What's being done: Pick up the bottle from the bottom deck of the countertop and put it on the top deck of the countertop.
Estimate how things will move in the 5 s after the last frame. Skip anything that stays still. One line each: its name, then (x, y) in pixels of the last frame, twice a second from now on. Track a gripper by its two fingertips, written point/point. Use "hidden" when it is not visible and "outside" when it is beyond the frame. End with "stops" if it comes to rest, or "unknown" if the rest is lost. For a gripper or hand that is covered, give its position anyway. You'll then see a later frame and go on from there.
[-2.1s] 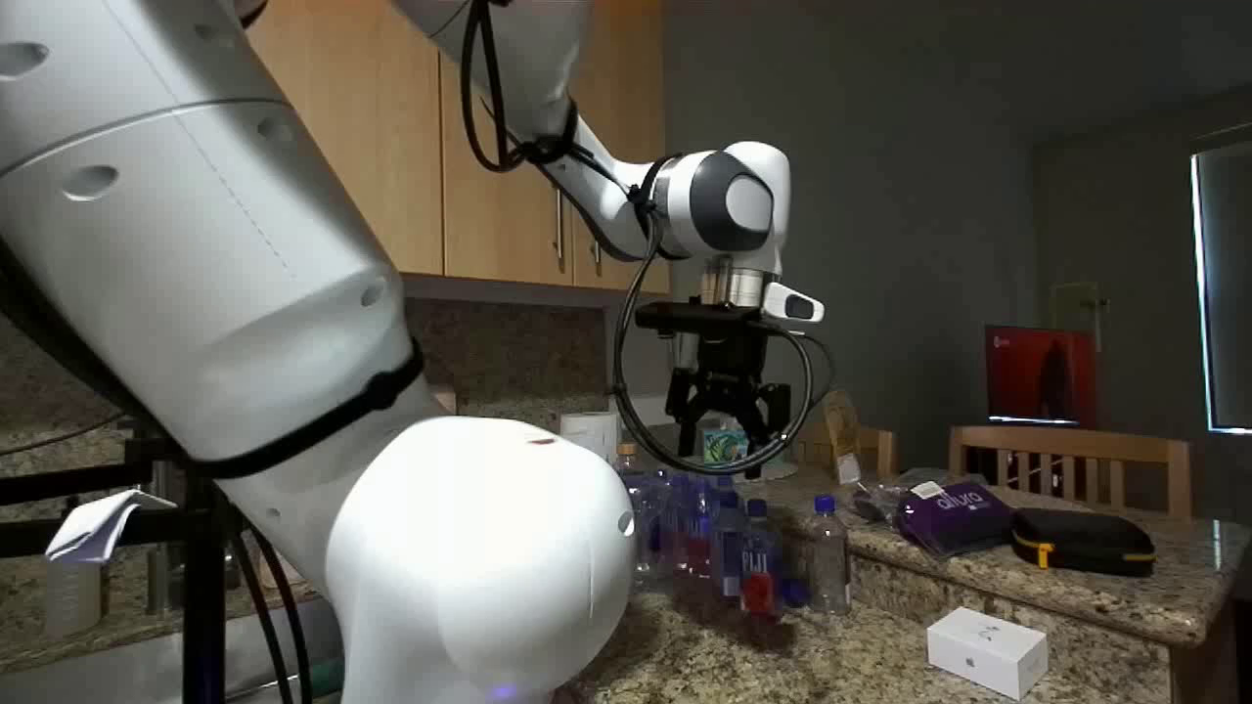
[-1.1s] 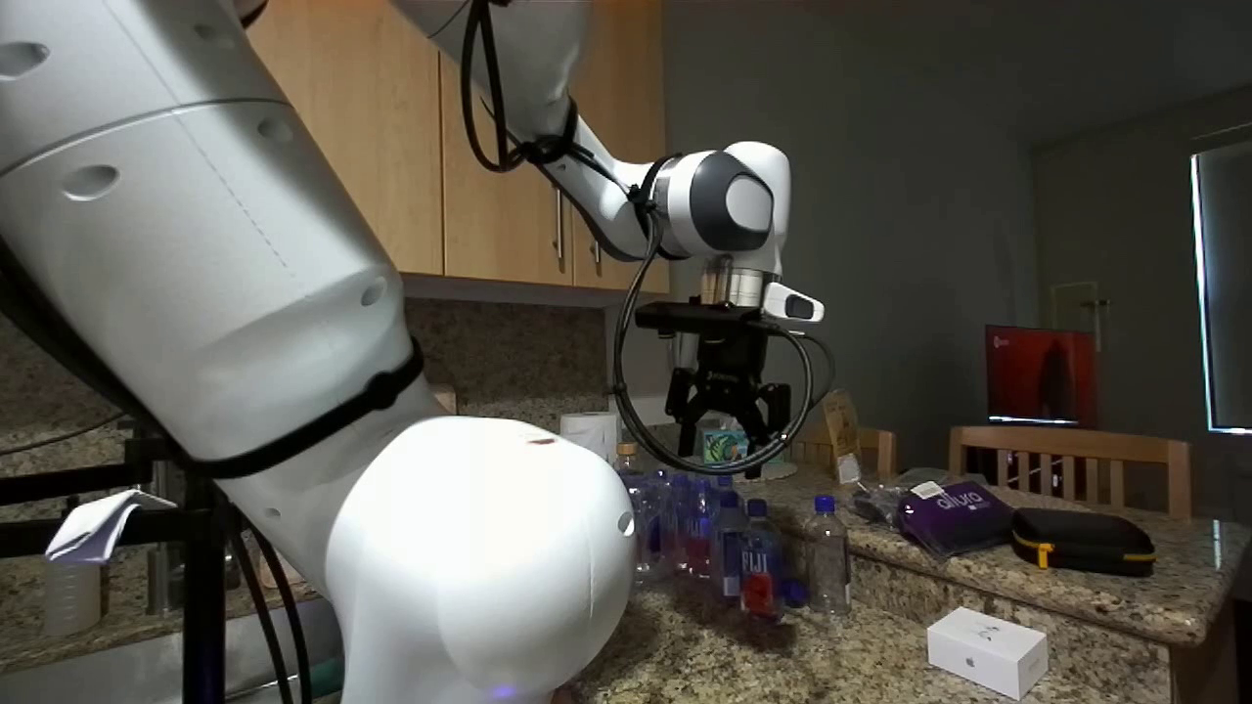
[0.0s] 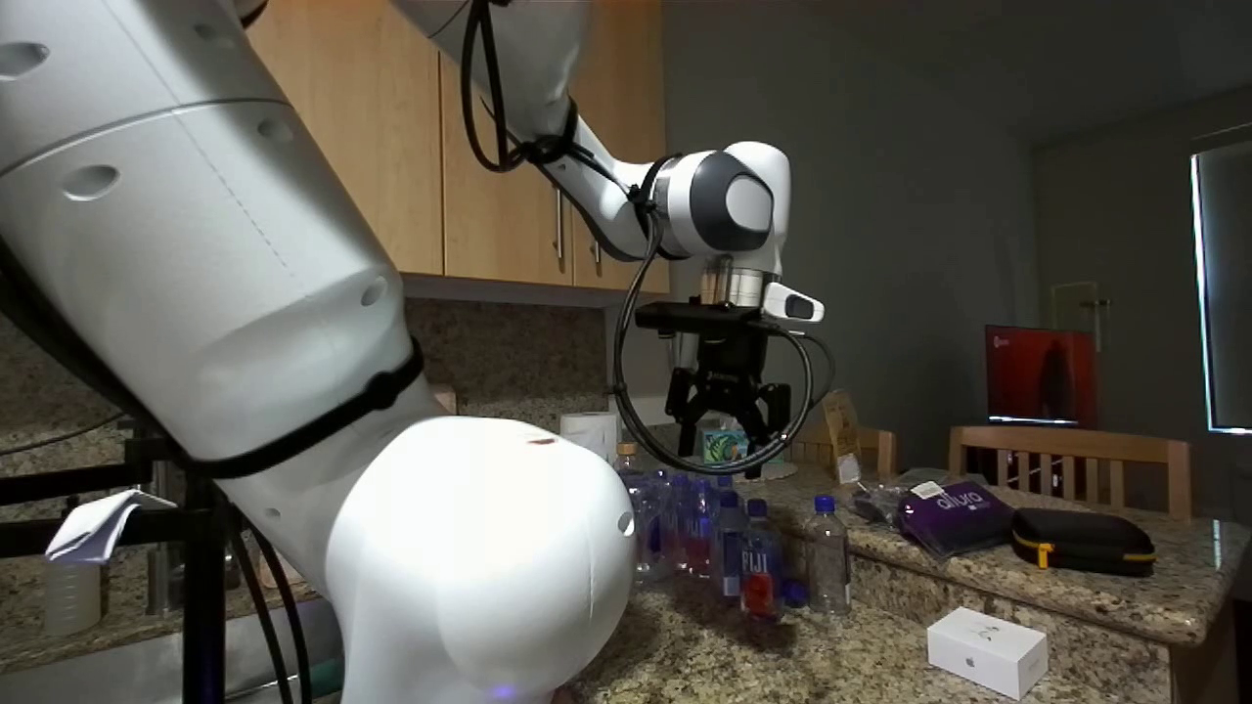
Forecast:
gripper: (750, 478)/(689, 458) (750, 478)/(689, 458) (750, 478)/(689, 458) (750, 478)/(689, 458) (750, 478)/(689, 458) (762, 497)/(704, 478) (754, 500)/(706, 492) (761, 510)/(713, 500) (785, 515)/(737, 505) (802, 520)/(751, 511) (806, 505)/(755, 497)

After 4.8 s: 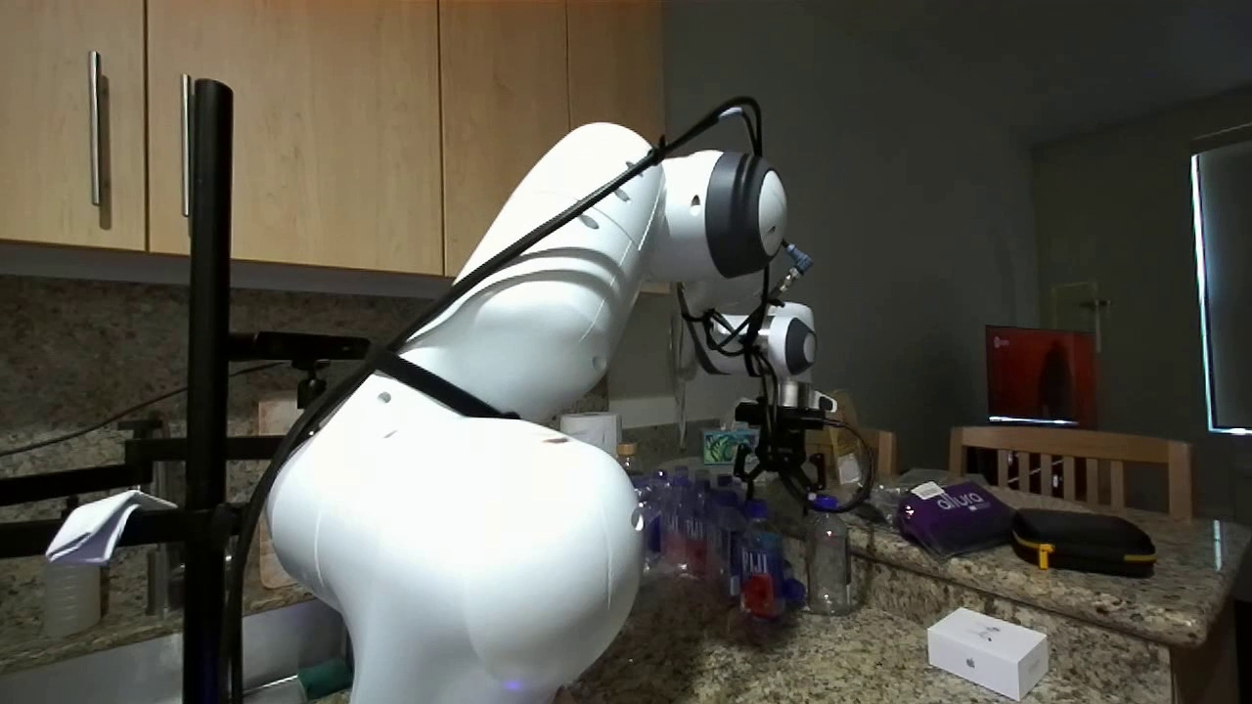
gripper: (804, 513)/(753, 504) (811, 492)/(760, 485) (835, 474)/(783, 469) (848, 493)/(794, 486) (842, 513)/(795, 506) (832, 522)/(809, 517) (816, 513)/(815, 513) (817, 511)/(803, 508) (836, 507)/(796, 500) (844, 506)/(798, 499) (832, 511)/(810, 508)

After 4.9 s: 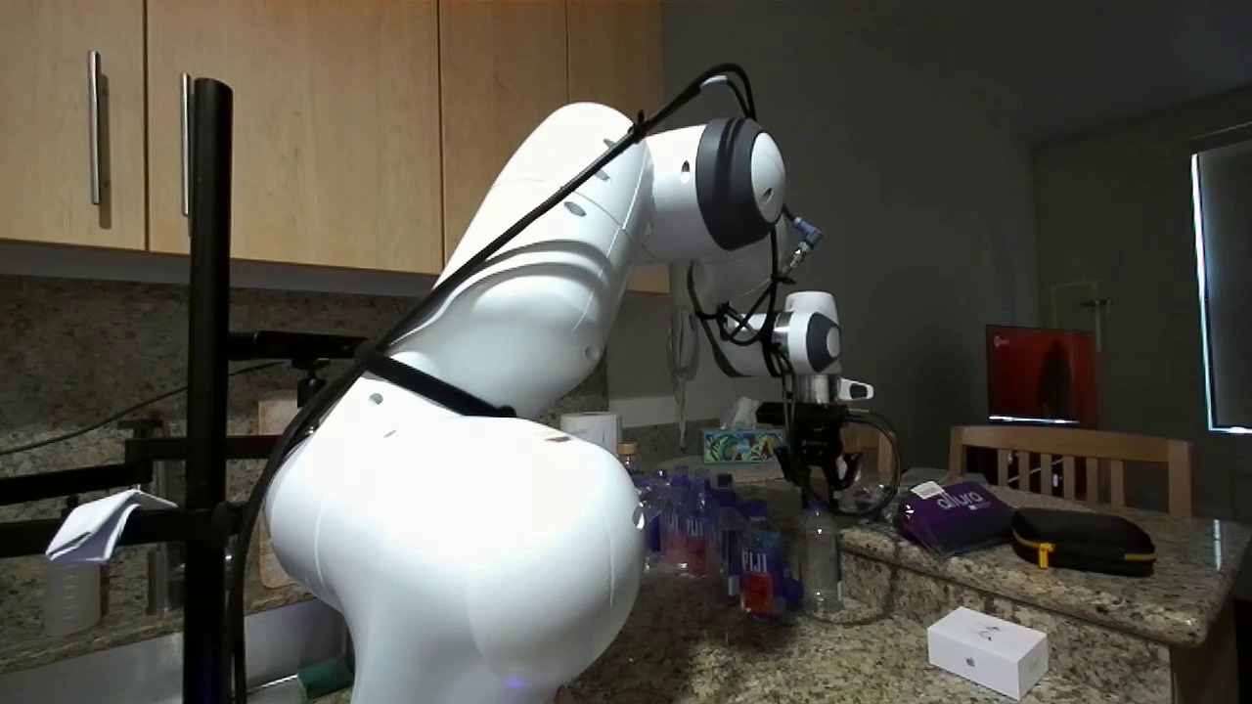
clear plastic bottle with blue cap: (822, 557) (822, 557) (822, 546) (797, 511) (784, 485) (779, 481) (773, 462) (785, 461) (799, 462) (812, 463) (811, 463)
gripper: (834, 511)/(808, 507) (830, 512)/(812, 509) (831, 497)/(812, 494) (808, 454)/(789, 452) (795, 441)/(777, 440) (790, 447)/(773, 445) (784, 423)/(767, 422) (803, 408)/(787, 407) (813, 426)/(797, 426) (827, 432)/(797, 433) (834, 432)/(790, 434)

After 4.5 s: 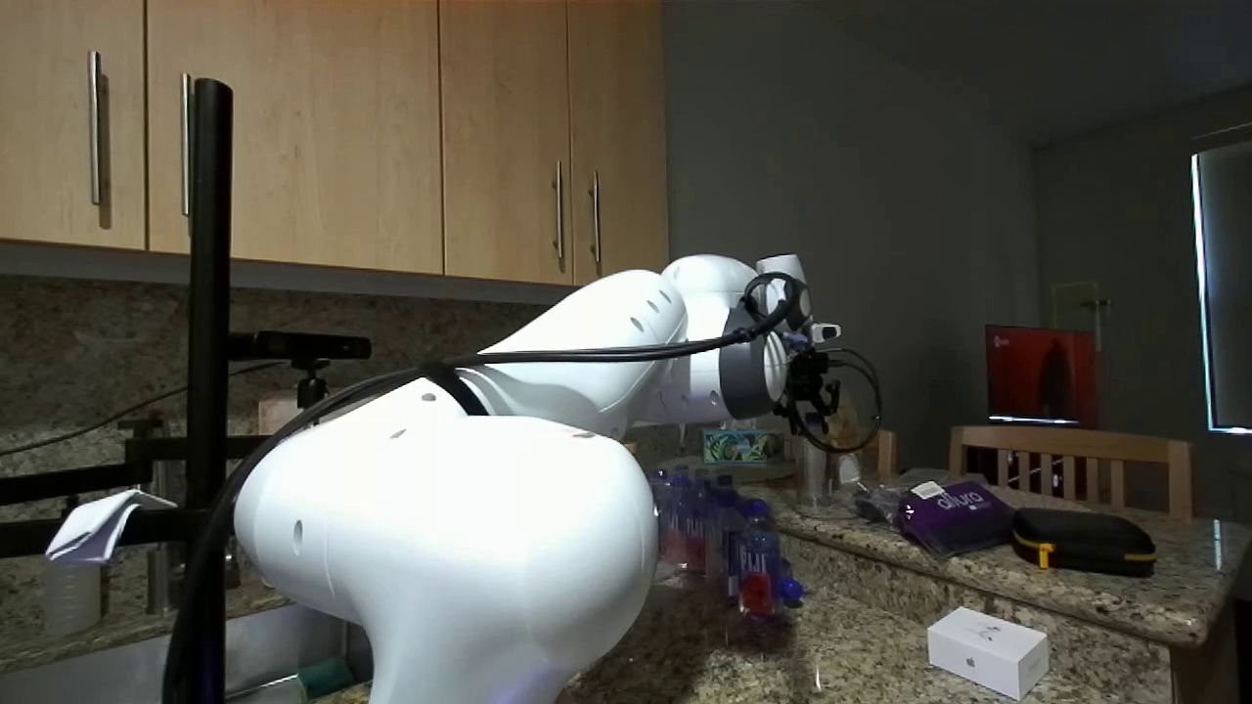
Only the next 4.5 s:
gripper: (826, 431)/(798, 432) (834, 433)/(790, 434) (828, 423)/(783, 424) (828, 390)/(782, 393) (845, 356)/(792, 358) (858, 341)/(800, 344) (848, 358)/(791, 359) (832, 369)/(775, 365) (765, 365)/(709, 351) (733, 377)/(678, 358)

